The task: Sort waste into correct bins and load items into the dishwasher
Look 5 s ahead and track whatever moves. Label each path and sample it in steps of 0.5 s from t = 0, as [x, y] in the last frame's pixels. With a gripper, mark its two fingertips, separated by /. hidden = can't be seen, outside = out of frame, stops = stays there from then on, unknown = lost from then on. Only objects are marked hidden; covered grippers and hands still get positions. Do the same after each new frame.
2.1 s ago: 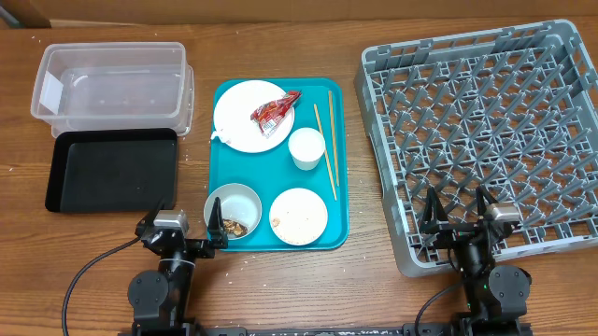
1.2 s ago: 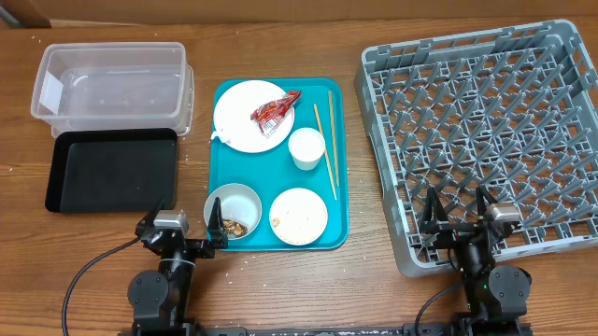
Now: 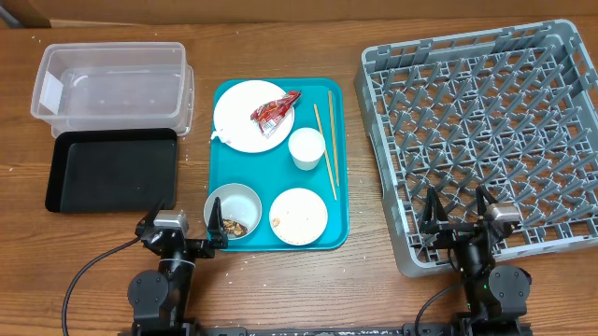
red snack wrapper: [274, 111] [274, 111] [274, 111] [274, 111] [275, 111] [276, 109] [268, 85] [238, 54] [183, 68] [149, 77] [149, 77]
crumpled white napkin: [235, 127] [235, 127] [235, 127] [235, 127] [235, 127] [235, 127] [233, 116] [214, 100] [167, 103] [139, 105] [139, 105]
robot's left gripper: [168, 198]/[216, 199] [172, 193]/[222, 198] [169, 160]/[222, 172] [202, 96]/[248, 113] [227, 77]/[263, 97] [241, 100]/[273, 122] [252, 121]/[253, 121] [216, 40]/[216, 40] [123, 69]/[139, 62] [122, 75]/[163, 54] [170, 64]/[214, 55]
robot's right gripper: [431, 193]/[481, 193] [429, 193]/[479, 191] [423, 197]/[475, 187] [422, 168]/[475, 167] [407, 166]/[454, 170] [406, 173]/[453, 177] [407, 173]/[453, 177] [407, 170]/[453, 174] stops

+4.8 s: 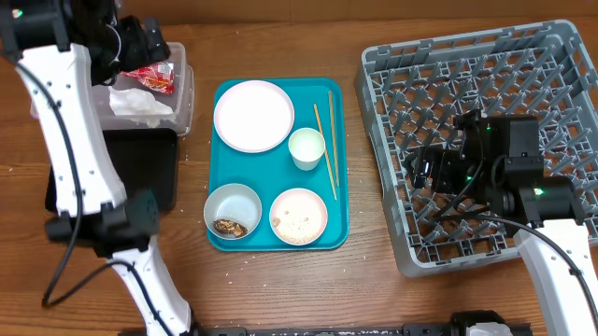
white cup: [306, 148] [306, 148] [306, 148] [306, 148] [309, 149] [311, 149] [317, 118] [331, 92] [322, 134] [329, 146] [328, 144]
robot's left gripper: [128, 69]/[174, 51] [254, 92]/[289, 97] [280, 128]/[298, 132] [282, 141]/[301, 144] [293, 139]/[299, 141] [296, 137]/[296, 137] [299, 111]/[299, 111] [314, 92]/[314, 92] [303, 137]/[303, 137] [310, 146]/[310, 146] [314, 146]/[314, 146]
robot's right gripper: [407, 167]/[453, 171] [406, 170]/[452, 173] [406, 171]/[452, 174] [406, 171]/[452, 174] [406, 172]/[452, 175] [406, 172]/[452, 175] [381, 148]/[419, 145] [362, 141]/[384, 122] [356, 152]/[372, 130] [335, 154]/[351, 130] [326, 158]/[340, 134]

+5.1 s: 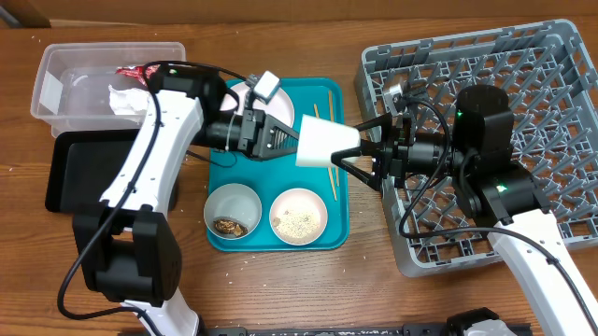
white cup: [327, 143] [330, 143] [341, 133] [351, 122] [409, 155] [433, 180] [435, 200] [436, 208] stops
robot's left gripper: [309, 141]/[309, 141] [314, 143]/[314, 143] [314, 145]/[314, 142] [308, 146]/[310, 145] [283, 141]/[290, 141] [256, 147]/[268, 146] [251, 148]/[263, 147] [245, 150]/[259, 149] [213, 156]/[228, 156] [232, 187]/[244, 186] [284, 191]/[301, 193]
robot's right gripper: [325, 158]/[341, 133] [325, 156]/[339, 133] [327, 154]/[338, 136] [356, 134]/[370, 122] [409, 160]/[433, 168] [443, 191]/[478, 202] [428, 203]/[468, 213] [420, 184]/[474, 197] [394, 161]/[447, 167] [394, 156]/[446, 161] [396, 154]/[449, 160]

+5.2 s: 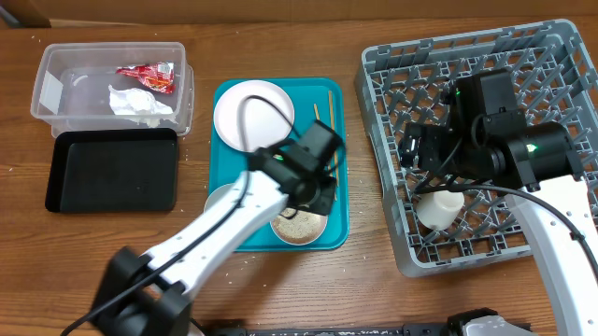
pale pink bowl: [298, 217] [298, 217] [298, 217] [272, 200] [246, 184] [188, 173] [141, 168] [124, 159] [114, 148] [163, 149] [228, 151]
white rice: [297, 223] [297, 223] [297, 223] [271, 207] [244, 190] [185, 181] [135, 179] [122, 182] stops
robot's left gripper: [310, 198]/[327, 201] [323, 220]/[339, 225] [320, 220]/[328, 222] [317, 214]/[317, 214] [290, 186]/[290, 186] [215, 171]/[216, 171] [154, 158]/[154, 158] [131, 137]/[131, 137] [102, 137]/[102, 137] [102, 136]/[102, 136] [220, 116]/[220, 116]
robot's right gripper: [401, 154]/[455, 160] [411, 162]/[466, 168] stops

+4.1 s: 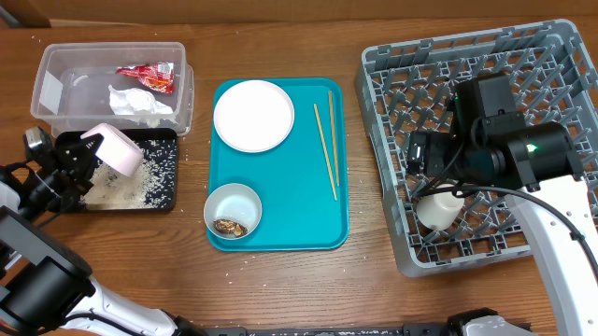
pale pink bowl: [115, 148] [180, 150] [245, 151] [293, 158] [292, 162] stops
grey bowl: [233, 211] [233, 211] [233, 211] [233, 211] [233, 211] [233, 211] [233, 211] [231, 215] [204, 177] [154, 176] [151, 161]
brown food scrap: [230, 227] [230, 227] [230, 227] [230, 227] [230, 227] [230, 227] hidden hidden [193, 185] hidden hidden
robot's left gripper: [102, 137]/[102, 136] [106, 135]/[106, 135] [262, 128]/[262, 128] [313, 172]/[314, 172] [280, 164]/[300, 172] [242, 187]/[270, 193] [251, 218]/[267, 222] [257, 229]/[257, 229] [237, 175]/[237, 175] [160, 164]/[160, 164] [141, 138]/[141, 138]

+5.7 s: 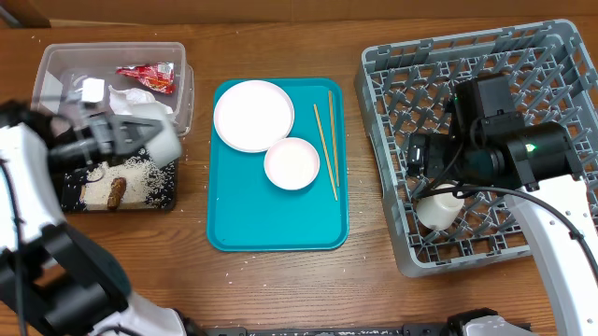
pale pink bowl: [292, 163] [292, 163] [292, 163] [292, 163] [291, 163] [291, 163] [304, 143] [337, 93] [369, 78] [401, 62] [420, 51]
grey bowl: [157, 136] [232, 175] [237, 211] stops
robot's left gripper: [166, 125]/[166, 125] [261, 180]/[261, 180] [262, 211]/[270, 212] [248, 182]/[268, 182] [185, 132]/[222, 123] [171, 131]/[209, 120] [166, 132]/[215, 119] stops
robot's right gripper: [411, 165]/[466, 167] [410, 162]/[466, 165] [409, 162]/[464, 165] [381, 136]/[426, 143] [319, 157]/[349, 162] [317, 171]/[328, 171] [327, 166]/[327, 166] [392, 92]/[392, 92] [454, 42]/[454, 42] [445, 42]/[446, 42] [437, 54]/[437, 53]

